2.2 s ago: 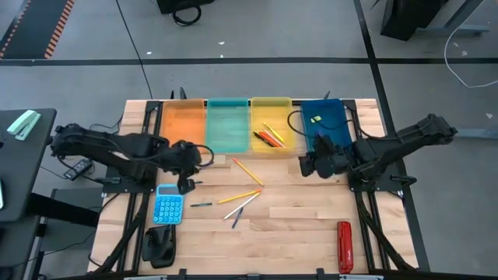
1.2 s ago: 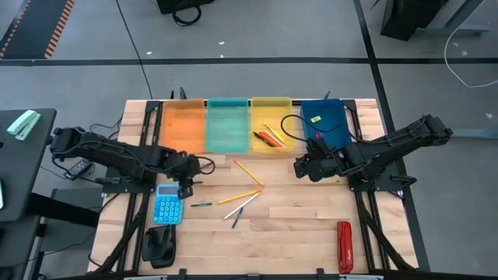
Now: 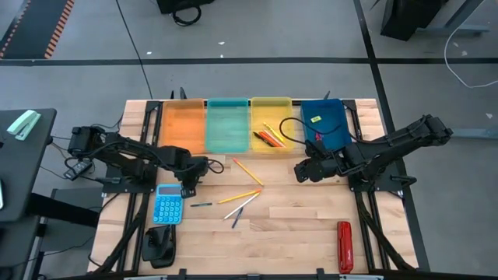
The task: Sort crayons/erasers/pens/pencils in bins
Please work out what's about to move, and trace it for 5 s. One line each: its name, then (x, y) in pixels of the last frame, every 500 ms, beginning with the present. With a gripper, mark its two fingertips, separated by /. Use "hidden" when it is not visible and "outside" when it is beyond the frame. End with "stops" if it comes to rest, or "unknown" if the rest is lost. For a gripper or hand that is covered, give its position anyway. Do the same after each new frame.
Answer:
dark gray crayon: (192, 184) hidden hidden hidden hidden hidden hidden (182, 129) (185, 132) stops
robot's left gripper: (192, 181)/(193, 185) (193, 182)/(193, 185) (193, 182)/(193, 184) (193, 182)/(194, 184) (200, 179)/(200, 181) (192, 160)/(192, 162) (190, 131)/(191, 132) (183, 128)/(184, 130) (185, 130)/(186, 131) (181, 129)/(184, 133) (184, 128)/(189, 133)

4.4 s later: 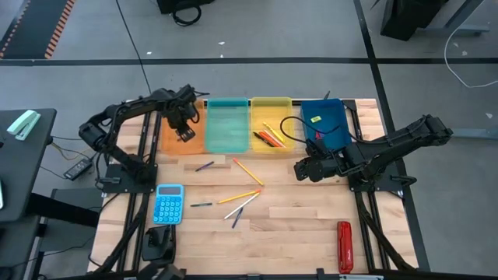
robot's left gripper: (181, 131)/(184, 134) (182, 127)/(187, 132) (196, 140)/(199, 145) (201, 158)/(203, 163) (198, 163)/(201, 167) (203, 166)/(205, 170) (202, 166)/(205, 171) (203, 168)/(204, 170) (209, 166)/(210, 168) (197, 159)/(198, 161) (184, 136)/(185, 137)

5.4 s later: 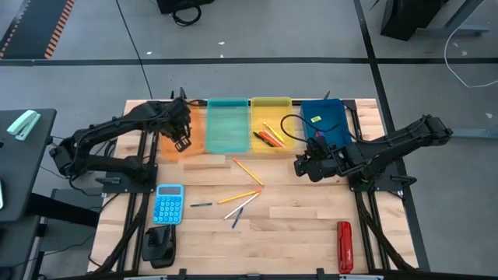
robot's left gripper: (181, 133)/(182, 136) (183, 139)/(188, 144) (188, 146)/(190, 151) (182, 152)/(183, 159) (182, 150)/(183, 156) (179, 151)/(181, 157) (184, 153)/(184, 153) (179, 150)/(179, 151) (175, 149)/(175, 150) stops

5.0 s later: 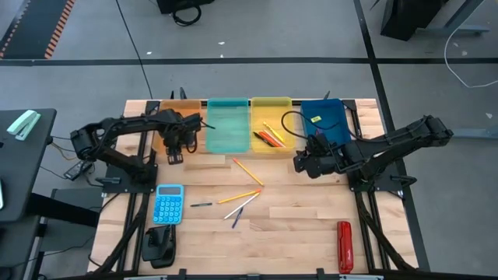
robot's left gripper: (172, 147)/(173, 152) (193, 141)/(194, 146) (196, 144)/(197, 148) (179, 155)/(180, 159) (172, 149)/(173, 152) (166, 149)/(168, 152) (172, 145)/(174, 149) (170, 144)/(172, 148) (169, 145)/(172, 151) (166, 145)/(171, 156) (183, 138)/(188, 146)

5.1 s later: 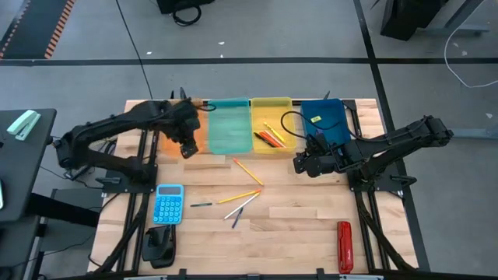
robot's left gripper: (190, 139)/(195, 147) (204, 155)/(204, 161) (210, 167)/(210, 173) (206, 198)/(206, 204) (208, 205)/(208, 210) (202, 202)/(202, 207) (203, 204)/(204, 209) (203, 201)/(203, 206) (203, 202)/(203, 206) (203, 202)/(204, 204) (206, 198)/(206, 199)

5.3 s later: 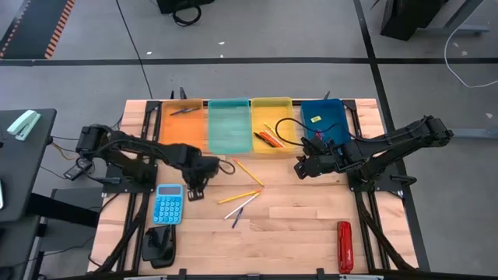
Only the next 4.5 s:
robot's left gripper: (199, 186)/(199, 188) (190, 152)/(191, 154) (183, 138)/(184, 140) (183, 140)/(186, 144) (201, 135)/(203, 136) (202, 139)/(202, 139) (203, 144)/(203, 144) (200, 148)/(201, 149) stops
robot's right gripper: (297, 157)/(305, 151) (297, 156)/(305, 151) (297, 156)/(305, 152) (289, 156)/(297, 153) (271, 163)/(275, 157) (252, 168)/(257, 161) (256, 180)/(262, 172) (257, 180)/(262, 174) (257, 181)/(262, 175) (258, 181)/(259, 178)

